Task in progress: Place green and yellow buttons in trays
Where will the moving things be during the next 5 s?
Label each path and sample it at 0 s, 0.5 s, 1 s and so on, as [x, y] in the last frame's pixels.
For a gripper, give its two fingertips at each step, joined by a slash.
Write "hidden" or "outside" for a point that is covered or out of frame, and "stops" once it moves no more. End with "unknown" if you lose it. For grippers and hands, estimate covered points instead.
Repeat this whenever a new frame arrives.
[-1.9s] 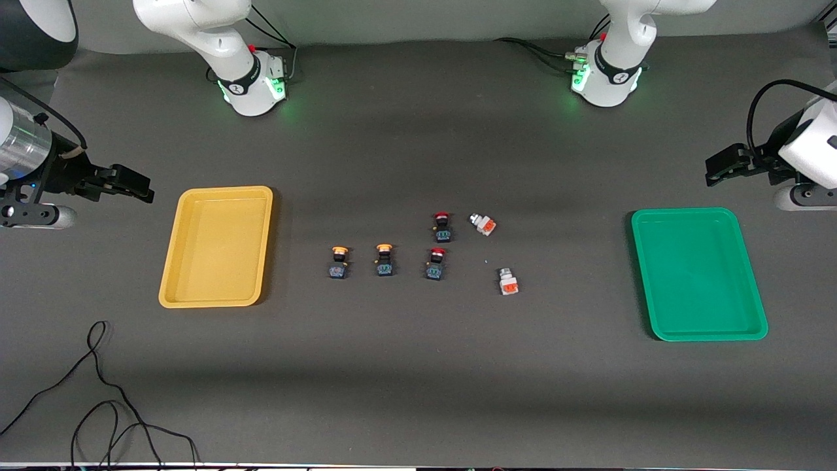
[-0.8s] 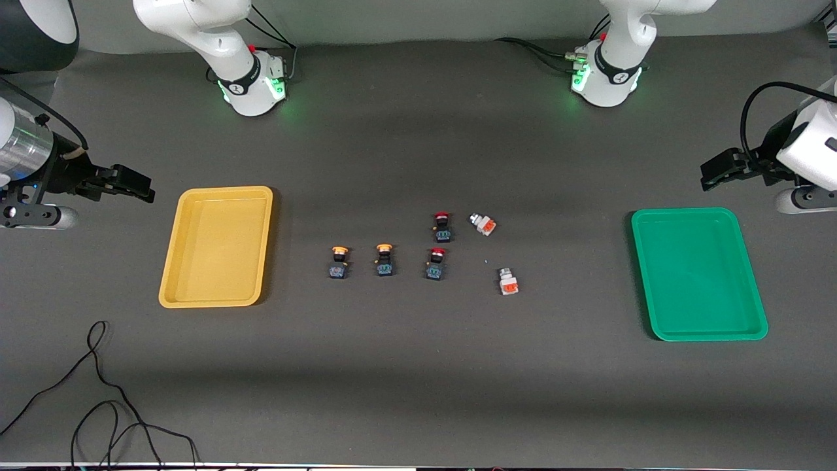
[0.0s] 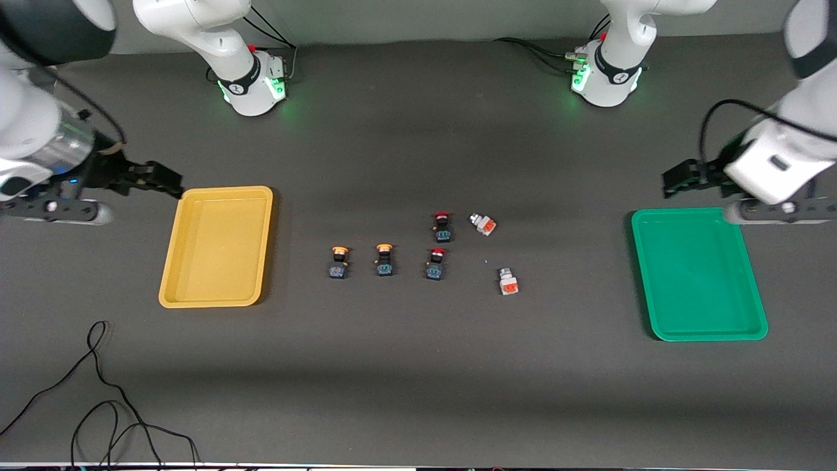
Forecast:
yellow-capped black button: [339, 262] [339, 262] [339, 262] [339, 262] [339, 262] [335, 260] [285, 243] [237, 230] [203, 235] [224, 241] [237, 244]
white and orange button: [483, 224] [483, 224] [483, 224] [483, 224] [483, 224] [483, 224] [491, 224] [515, 220] [618, 205] [681, 247] [674, 267]
robot's left gripper: [667, 194]/[720, 192] [568, 201]/[614, 192] [479, 196]/[512, 173] [474, 230]/[501, 208] [479, 233]/[504, 212] [477, 236]/[500, 217] [479, 232]/[489, 224] [513, 220]/[527, 211] [629, 216]/[648, 211] [691, 253]/[710, 251] [666, 273]/[682, 272]
robot's right gripper: [132, 191]/[180, 194] [207, 192]/[252, 195] [256, 228]/[295, 232] [301, 255]/[335, 260] [317, 268]/[349, 273] [328, 273]/[343, 276] [304, 259]/[320, 262] [220, 243]/[237, 245] [196, 249]/[212, 249] [217, 252]/[232, 252] [232, 256]/[246, 255]

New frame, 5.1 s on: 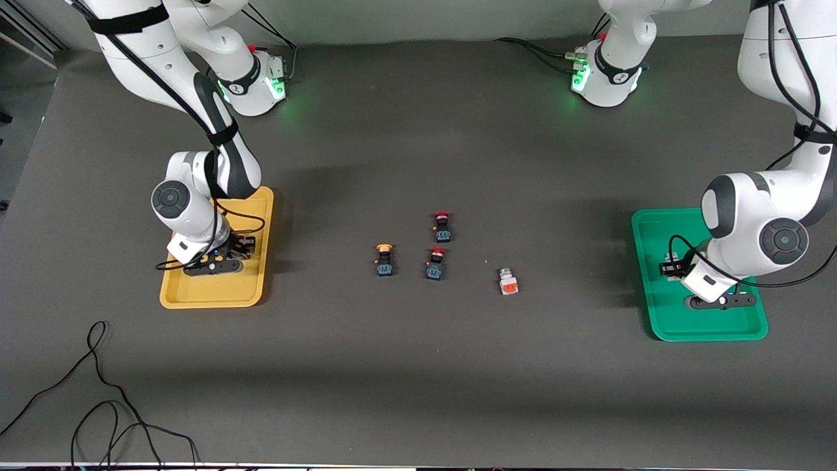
yellow-capped black button: [385, 259] [385, 259] [385, 259] [385, 259] [385, 259] [385, 259] [384, 259] [382, 260] [352, 255] [255, 238] [188, 239]
robot's left gripper: [666, 273]/[682, 272] [663, 271]/[681, 269] [675, 266]/[713, 262] [683, 247]/[731, 246] [570, 249]/[613, 245] [501, 255]/[540, 246] [493, 273]/[526, 264] [489, 281]/[518, 273] [499, 284]/[513, 279] [502, 284]/[518, 280] [559, 245]/[578, 241]
robot's right gripper: [232, 257]/[246, 255] [225, 255]/[256, 252] [210, 246]/[246, 246] [292, 241]/[330, 246] [345, 259]/[380, 266] [360, 264]/[393, 270] [366, 265]/[398, 269] [375, 270]/[389, 272] [344, 266]/[359, 270] [238, 248]/[255, 250] [175, 253]/[191, 253]

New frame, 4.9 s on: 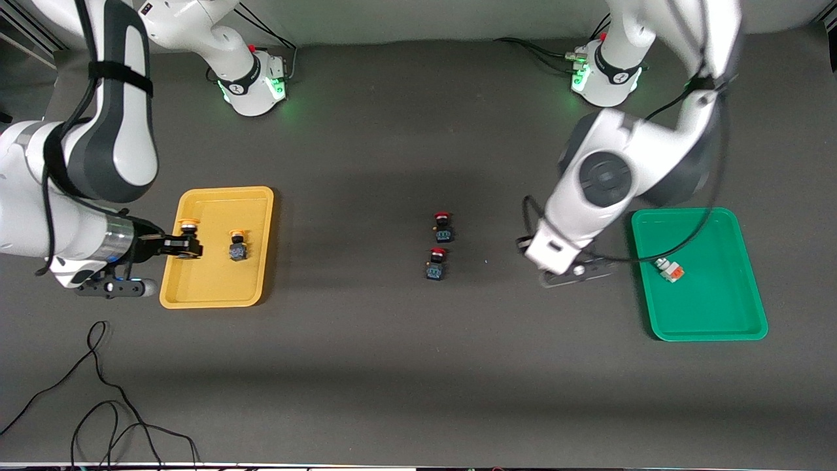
yellow-capped black button: [188, 238] [185, 244] [183, 249] [195, 253] stops
white and orange button: hidden hidden [739, 259] [719, 264] stops
robot's left gripper: [537, 252]/[556, 248] [702, 240]/[723, 241] [727, 256]/[745, 257] [714, 264]/[733, 265] [721, 270]/[760, 273] [784, 198]/outside [751, 184]/[814, 194] [701, 188]/[759, 193] [708, 192]/[764, 190] [709, 192]/[764, 190] [715, 191]/[771, 188]
robot's right gripper: [182, 251]/[198, 251] [158, 261]/[173, 259] [182, 258]/[195, 256] [196, 263]/[209, 261] [178, 263]/[206, 257] [112, 231]/[148, 227] [57, 193]/[109, 189] [74, 197]/[124, 193] [93, 204]/[141, 201] [85, 203]/[134, 200] [85, 196]/[136, 191]

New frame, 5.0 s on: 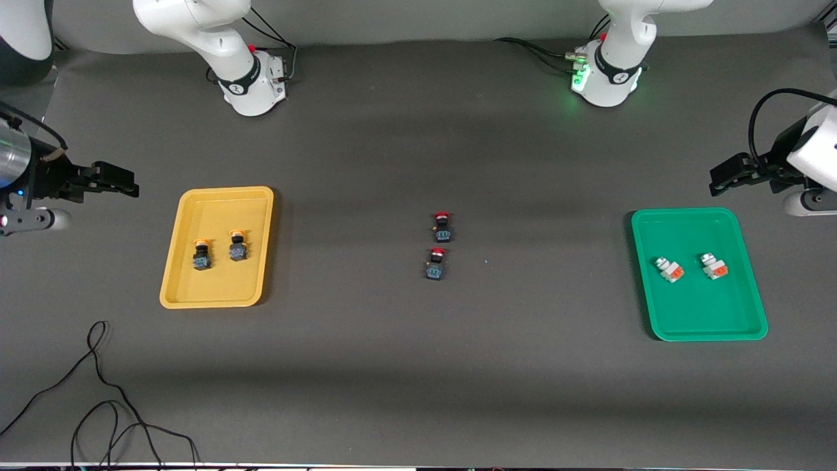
robot's right gripper: [85, 197]/[136, 192] [96, 183]/[147, 179] [93, 189]/[144, 190] stops

